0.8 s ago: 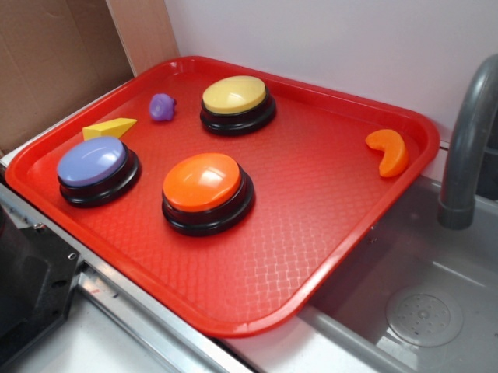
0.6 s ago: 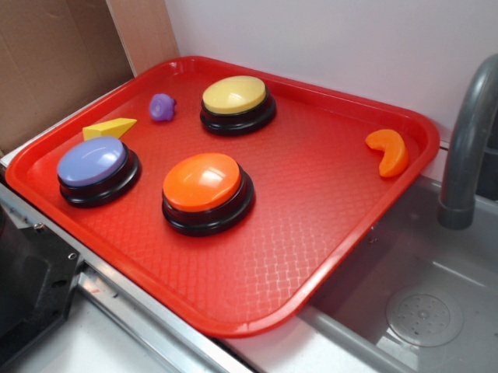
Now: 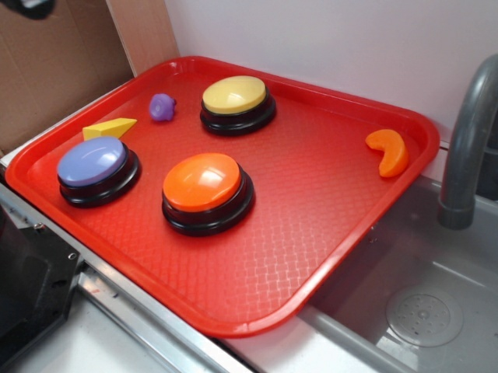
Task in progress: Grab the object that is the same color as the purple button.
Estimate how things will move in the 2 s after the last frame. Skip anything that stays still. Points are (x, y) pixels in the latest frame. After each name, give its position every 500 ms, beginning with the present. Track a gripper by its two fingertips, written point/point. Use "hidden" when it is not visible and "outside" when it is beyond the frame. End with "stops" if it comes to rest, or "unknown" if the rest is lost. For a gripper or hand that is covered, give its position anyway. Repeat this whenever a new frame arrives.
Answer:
robot's right gripper: outside/(44, 7) (92, 34)/(114, 57) (143, 71)/(156, 94) (162, 96)/(171, 112) (165, 103)/(173, 116)

